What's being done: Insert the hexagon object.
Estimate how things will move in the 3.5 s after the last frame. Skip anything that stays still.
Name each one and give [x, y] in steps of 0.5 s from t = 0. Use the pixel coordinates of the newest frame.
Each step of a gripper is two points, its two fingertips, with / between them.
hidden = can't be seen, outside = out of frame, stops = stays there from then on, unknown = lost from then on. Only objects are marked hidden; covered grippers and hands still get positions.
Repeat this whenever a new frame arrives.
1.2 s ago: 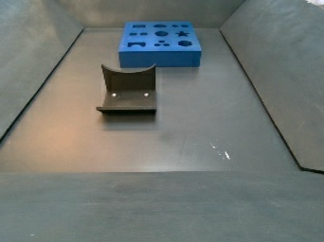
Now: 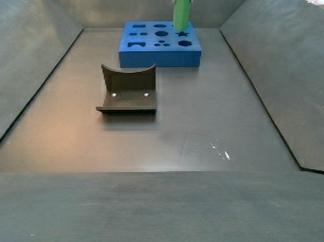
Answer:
green hexagonal peg: [182, 9] [184, 15] [186, 22] [186, 24] [186, 24] [186, 28] [186, 34] [186, 40]
robot gripper: [174, 3]/[192, 3] [176, 10]/[194, 10] [178, 17]/[195, 17] [178, 20]/[196, 20] [178, 20]/[195, 20] [178, 24]/[195, 24] [178, 30]/[195, 30] [179, 36]/[195, 36]

